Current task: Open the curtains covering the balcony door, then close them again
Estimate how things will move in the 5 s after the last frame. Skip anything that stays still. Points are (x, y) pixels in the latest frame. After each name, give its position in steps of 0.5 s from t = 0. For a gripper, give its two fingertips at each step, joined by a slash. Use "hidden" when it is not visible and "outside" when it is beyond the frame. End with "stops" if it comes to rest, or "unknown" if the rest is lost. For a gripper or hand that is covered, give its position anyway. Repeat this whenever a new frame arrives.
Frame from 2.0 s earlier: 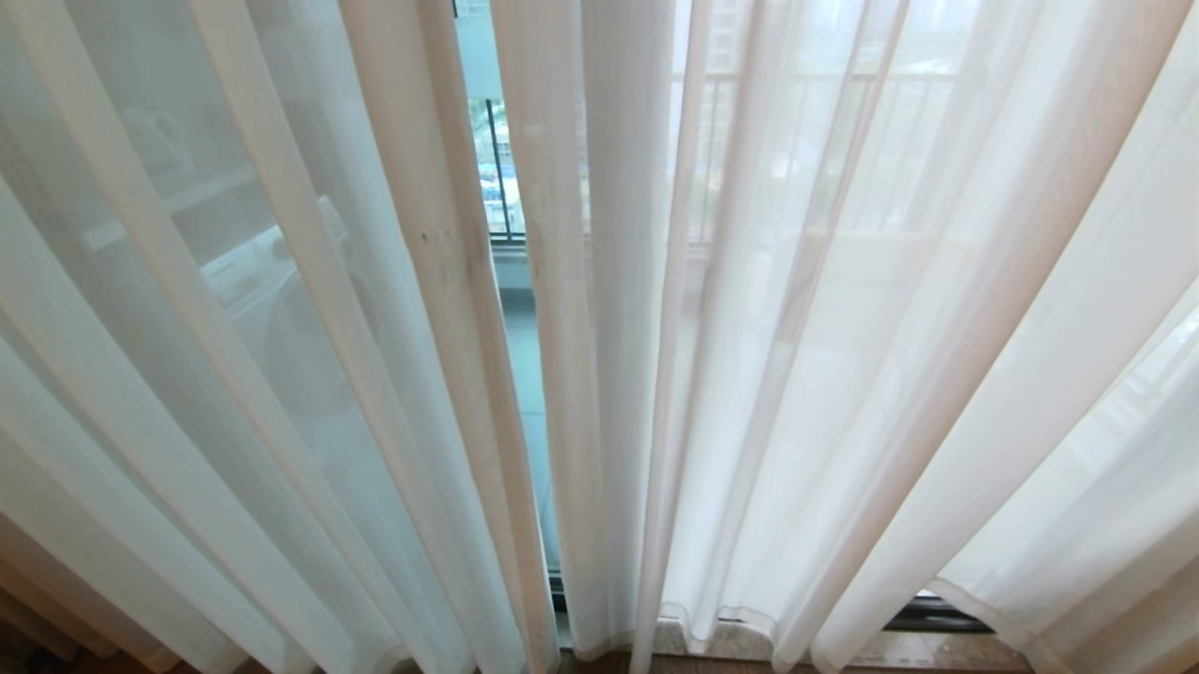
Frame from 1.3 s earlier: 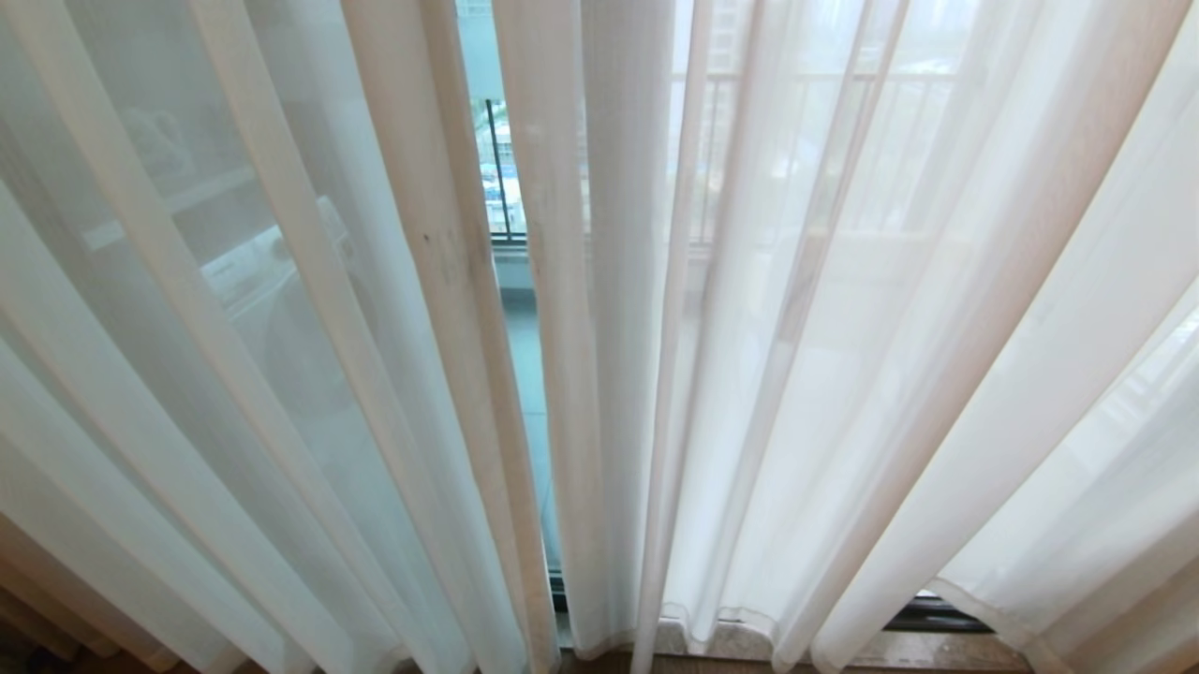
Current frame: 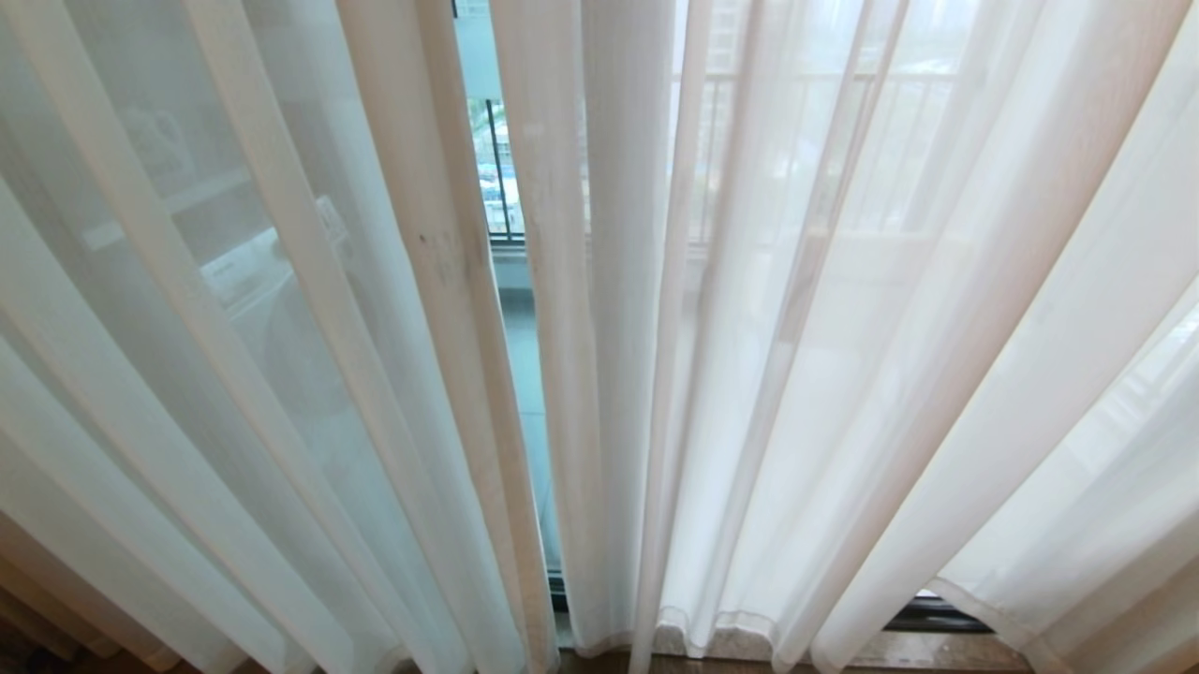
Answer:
robot's left gripper: outside (120, 669)/(122, 672) (241, 436)/(243, 437) (332, 349)/(349, 356) (355, 307)/(401, 323) (382, 268)/(450, 282) (397, 251)/(474, 259) (450, 230)/(529, 226) (462, 236)/(541, 232) (464, 220)/(542, 210) (454, 237)/(534, 228)

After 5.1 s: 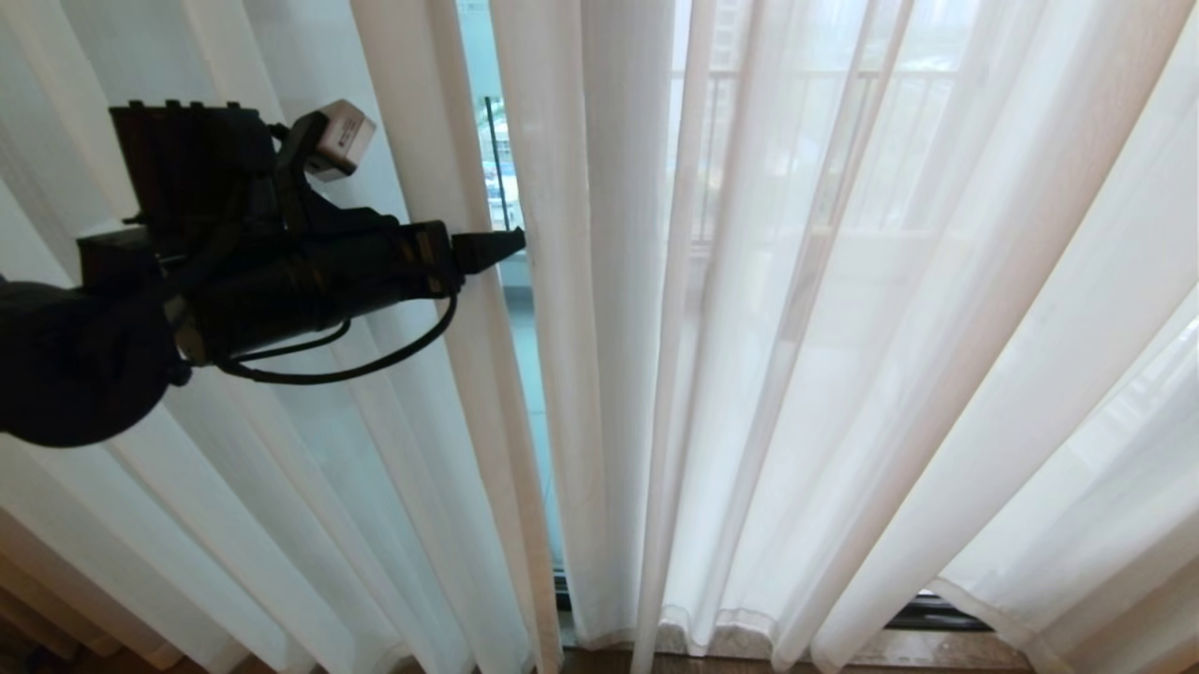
robot's left gripper: (452, 241)/(532, 233) (430, 228)/(512, 217) (445, 198)/(527, 185) (462, 210)/(543, 199) (483, 209)/(527, 203) (499, 209)/(502, 209) (482, 196)/(485, 195) (466, 197)/(469, 196) (447, 201)/(450, 201) (439, 205)/(442, 205) (422, 177)/(424, 177)

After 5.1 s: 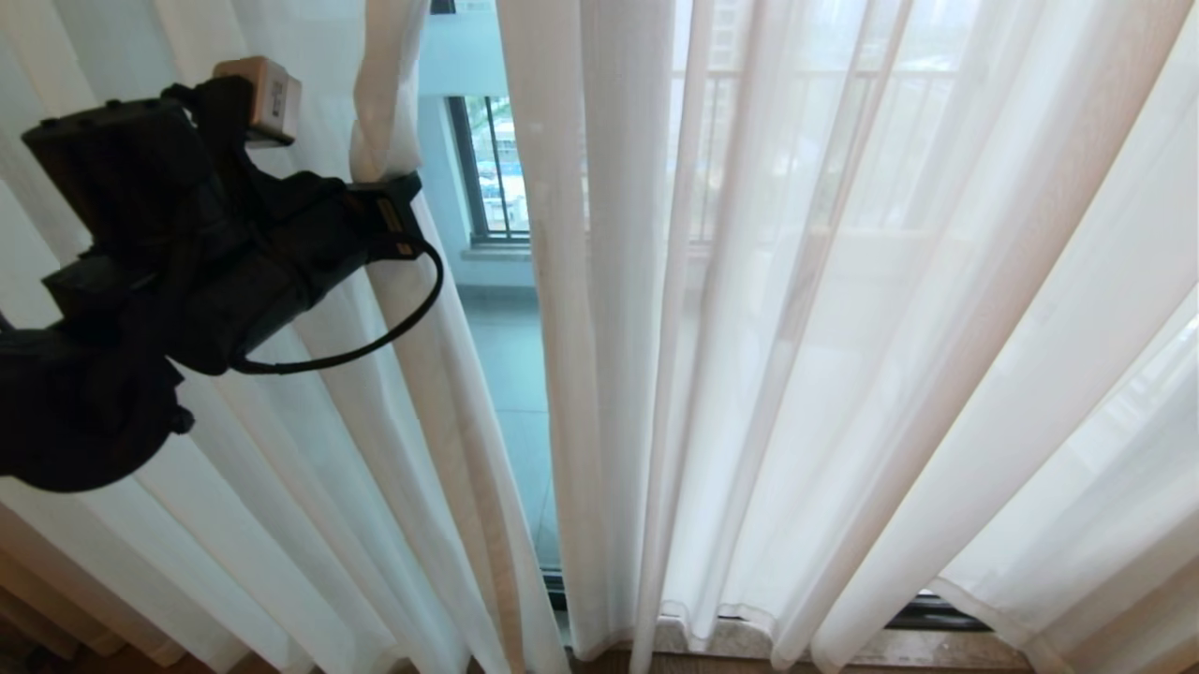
sheer white curtain: (249, 341) (248, 341) (246, 341) (251, 339) (259, 337) (269, 332) (281, 324) (285, 317) (290, 315) (297, 312) (305, 310)
sheer white curtain: (862, 316) (862, 316) (862, 316) (876, 319) (896, 322) (941, 338) (989, 361) (1031, 388) (1055, 420) (1076, 452) (1079, 459)
robot's left gripper: (420, 175)/(423, 175) (409, 180)/(412, 179) (407, 181)/(410, 181) (399, 181)/(402, 181) (397, 182)/(400, 182) (395, 180)/(398, 179) (394, 178)/(396, 177) stops

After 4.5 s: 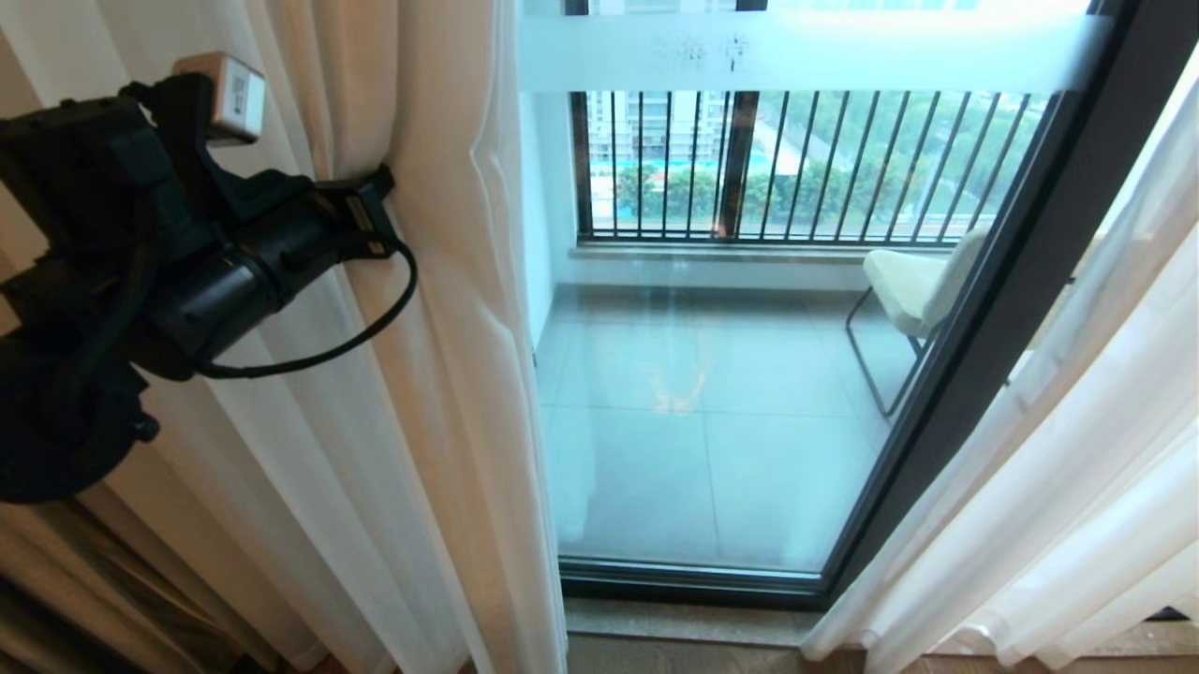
sheer white curtain: (296, 313) (304, 310) (313, 307) (318, 308) (323, 308) (318, 308) (295, 307) (273, 309) (245, 315) (207, 344) (172, 389)
robot's left gripper: (389, 172)/(392, 172) (390, 170)/(393, 170) (386, 168)/(389, 168) (306, 156)/(309, 155) (233, 145)/(236, 145) (143, 140)/(146, 139) (51, 147)/(53, 146) outside outside stops

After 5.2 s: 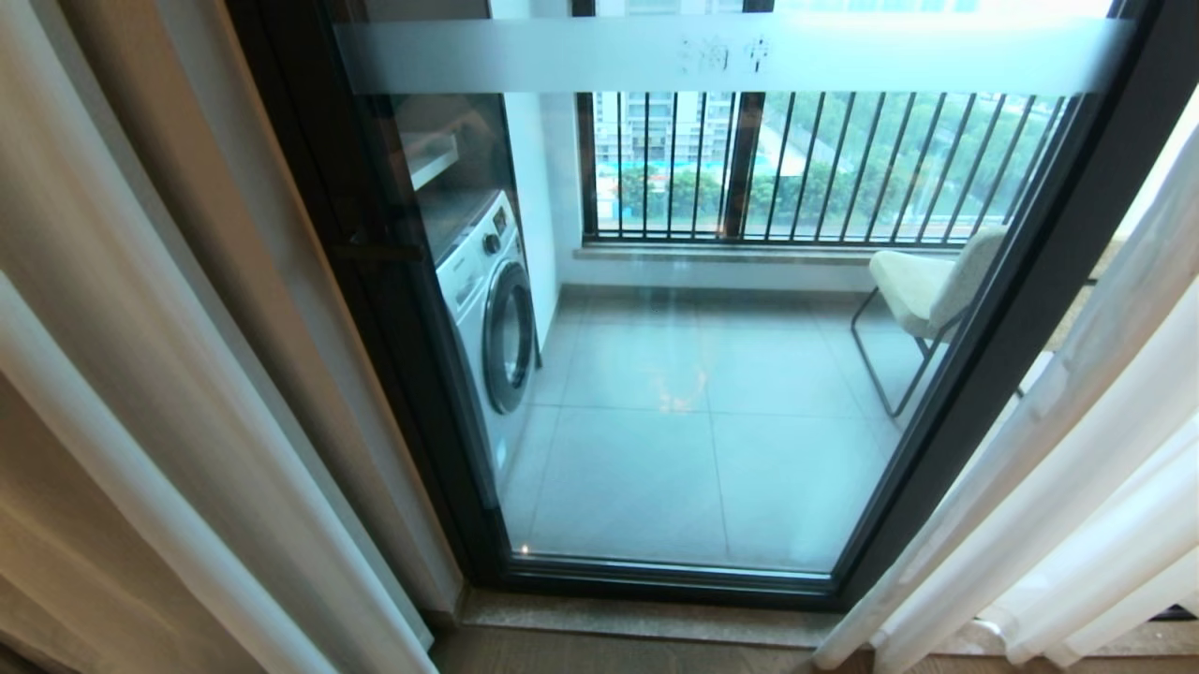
sheer white curtain: (154, 417) (134, 454) (124, 473) (124, 451) (125, 429) (130, 417) (138, 415) stops
robot's left gripper: outside outside outside outside outside outside (16, 114)/(18, 113) (16, 117)/(18, 116) (10, 107)/(13, 105) stops

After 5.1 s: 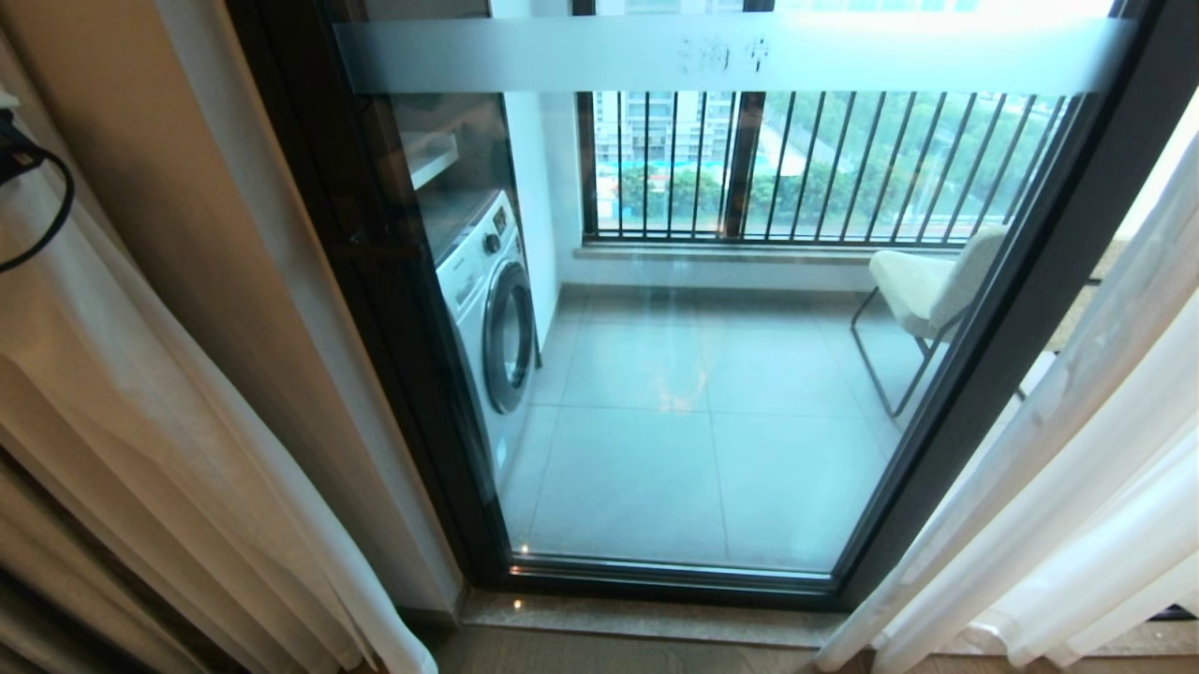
robot's left gripper: (9, 103)/(11, 102) (2, 118)/(25, 103) outside/(42, 93) outside/(51, 96) outside/(54, 118) outside/(41, 132) outside outside outside outside outside

